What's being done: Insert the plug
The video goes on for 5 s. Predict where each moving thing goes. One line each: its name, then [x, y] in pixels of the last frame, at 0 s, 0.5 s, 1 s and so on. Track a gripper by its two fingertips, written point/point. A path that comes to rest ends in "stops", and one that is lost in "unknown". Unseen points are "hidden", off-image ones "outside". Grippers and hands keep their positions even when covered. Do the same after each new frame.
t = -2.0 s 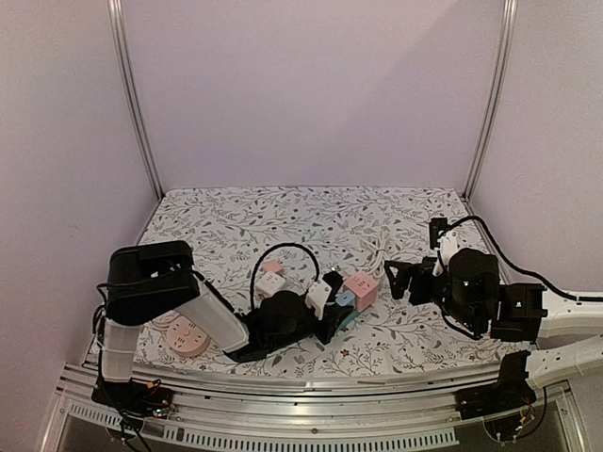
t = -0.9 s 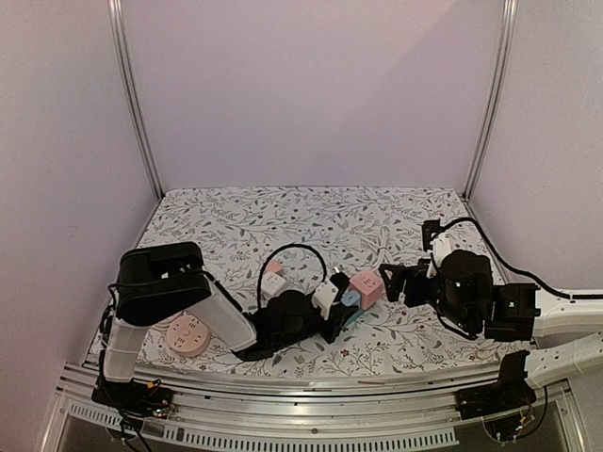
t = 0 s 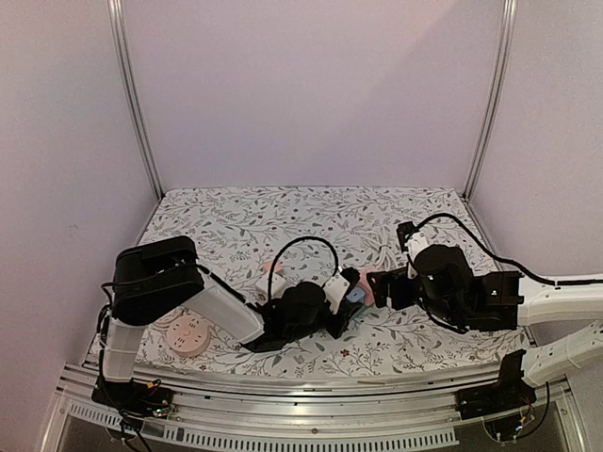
pink cube adapter: [367, 285] [362, 286] [363, 286] [363, 286] [363, 286] [363, 286] [363, 286] [363, 287] [364, 288] [368, 289] [380, 289]
robot's left gripper: [351, 297]/[358, 304] [339, 289]/[358, 306] [341, 282]/[353, 292] [344, 289]/[353, 295] [348, 290]/[354, 295] [350, 290]/[351, 290] [348, 290]/[353, 293] [342, 288]/[351, 294] [312, 276]/[333, 292] [301, 278]/[324, 294] [299, 278]/[322, 294]
robot's right gripper: [367, 276]/[406, 265] [365, 273]/[405, 262] [367, 268]/[406, 255] [366, 279]/[402, 266] [365, 274]/[401, 262] [366, 273]/[402, 261] [366, 276]/[401, 264] [364, 277]/[401, 264] [352, 273]/[386, 257] [351, 286]/[375, 272] [363, 283]/[384, 273]

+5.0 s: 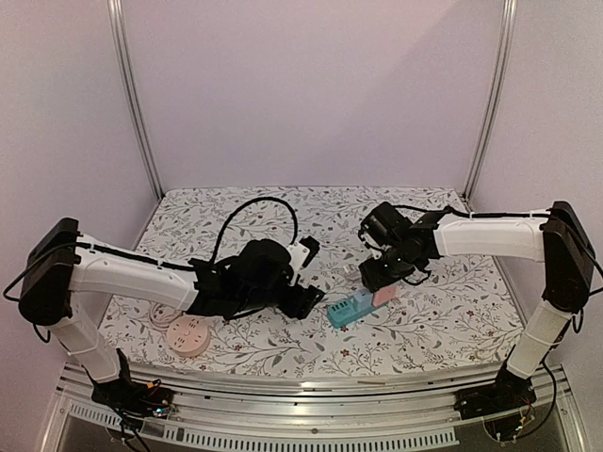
teal power strip: [358, 308] [384, 303] [409, 298] [420, 296] stops
pink cube adapter: [381, 289] [408, 286] [435, 282] [447, 281] stops
light blue plug: [363, 299] [389, 293] [416, 288] [427, 286] stops
white cube adapter: hidden hidden [270, 287] [270, 287] [270, 287] [270, 287] [270, 287] [278, 286] [294, 284] [323, 284] [323, 284]
small pink plug: hidden hidden [272, 267] [272, 267] [272, 267] [272, 267] [272, 267] [274, 267] [277, 266] hidden [285, 264]
round pink power strip: [187, 336] [187, 336] [187, 336] [187, 336] [187, 336] [187, 335] [186, 330] [204, 323] [239, 317] [263, 318] [261, 319]
robot's left gripper: [299, 278]/[322, 294] [287, 272]/[312, 288] [246, 264]/[280, 275] [179, 270]/[218, 268] [162, 288]/[198, 281] [172, 303]/[204, 296] [188, 295]/[207, 291] [220, 291]/[238, 288] [263, 285]/[281, 284] [279, 288]/[305, 289] [260, 270]/[295, 275]
robot's right gripper: [366, 282]/[388, 273] [421, 267]/[444, 265] [429, 265]/[466, 263] [426, 257]/[461, 257] [422, 257]/[457, 257] [420, 256]/[455, 255] [419, 255]/[454, 255] [419, 255]/[454, 255] [419, 255]/[454, 255] [415, 267]/[450, 265] [400, 256]/[436, 251]

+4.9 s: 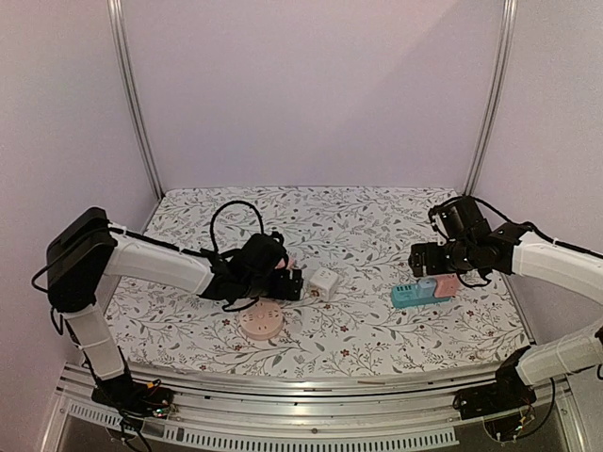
white cube adapter: [323, 284] [323, 284] [323, 284] [323, 284] [323, 283] [321, 281] [317, 273] [307, 268] stops
robot's left gripper: [267, 279]/[302, 283] [229, 269]/[266, 273] [209, 267]/[246, 269] [210, 267]/[246, 269] [213, 266]/[248, 268] [217, 265]/[251, 270] [241, 270]/[269, 289] [273, 263]/[295, 293] [293, 247]/[314, 282] [302, 253]/[319, 282] [307, 259]/[320, 280]
robot's right gripper: [409, 262]/[445, 258] [367, 264]/[403, 251] [312, 286]/[342, 264] [313, 295]/[337, 270] [320, 291]/[336, 273] [318, 291]/[332, 276] [314, 280]/[333, 272] [308, 270]/[327, 267] stops

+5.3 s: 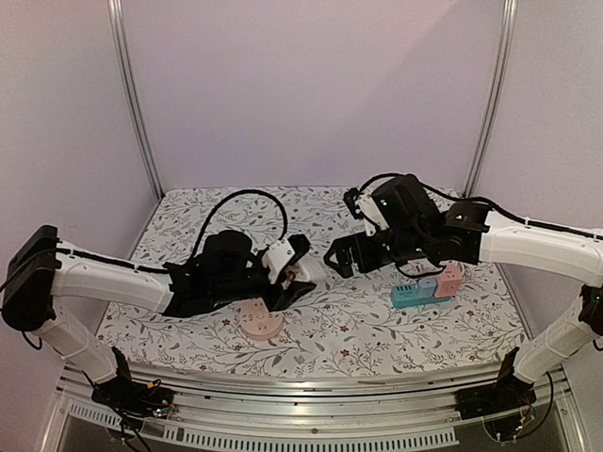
white cube adapter: [307, 273] [304, 292] [307, 285] [295, 278] [268, 284] [248, 287] [235, 292] [241, 304] stops
robot's left gripper: [302, 265]/[315, 286] [303, 289]/[305, 314] [306, 278]/[309, 305] [290, 273]/[304, 291] [256, 274]/[277, 286] [221, 279]/[246, 279] [223, 290]/[249, 286] [228, 302]/[254, 299] [231, 307]/[256, 306] stops
robot's right gripper: [325, 260]/[361, 249] [358, 262]/[394, 250] [367, 270]/[401, 254] [369, 271]/[403, 255] stops

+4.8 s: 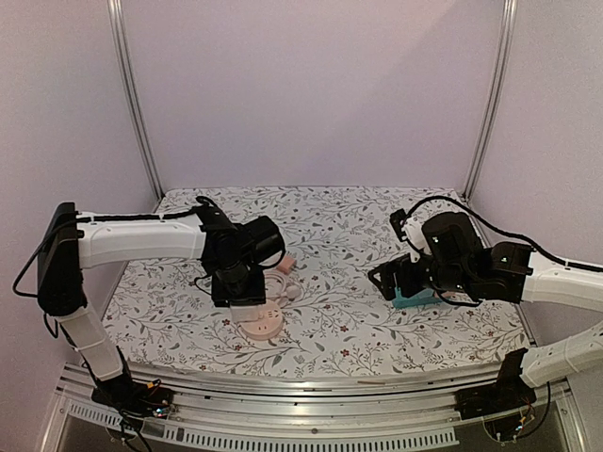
white cube adapter: [244, 306] [244, 307] [245, 309] [245, 310] [246, 310] [247, 312] [248, 314] [250, 311] [255, 305] [261, 298] [261, 298]
round pink power strip: [261, 319] [261, 320] [262, 320] [262, 321] [262, 321] [263, 322] [264, 324] [266, 321] [271, 315] [276, 309] [276, 309]
robot's left gripper: [232, 305]/[257, 303] [232, 305]/[257, 303] [234, 309]/[259, 307] [233, 310]/[258, 308] [235, 311]/[260, 308] [237, 314]/[261, 311] [237, 314]/[261, 311] [238, 316]/[262, 313] [246, 307]/[270, 305] [250, 299]/[274, 299] [236, 308]/[275, 310]

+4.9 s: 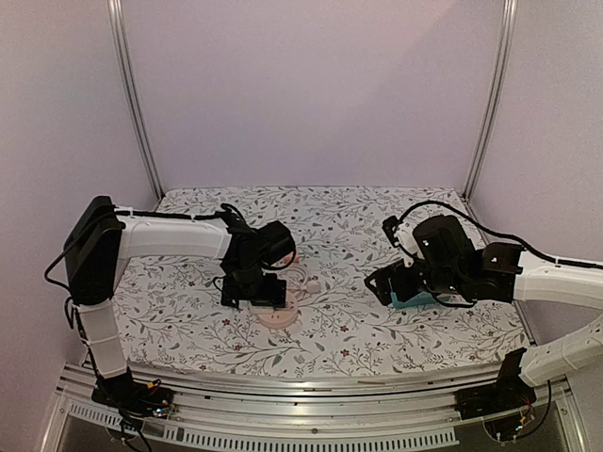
robot's left gripper: [238, 307]/[276, 308] [234, 299]/[274, 300] [220, 255]/[263, 262] [217, 249]/[258, 258] [208, 253]/[245, 259] [206, 255]/[243, 259] [207, 256]/[242, 259] [208, 257]/[242, 260] stops
robot's right gripper: [366, 281]/[400, 265] [364, 284]/[398, 267] [344, 286]/[375, 266] [317, 283]/[338, 251] [304, 267]/[315, 235] [304, 266]/[304, 234] [298, 264]/[295, 238] [295, 262]/[292, 243] [293, 252]/[292, 242] [292, 256]/[291, 230] [294, 253]/[296, 223]

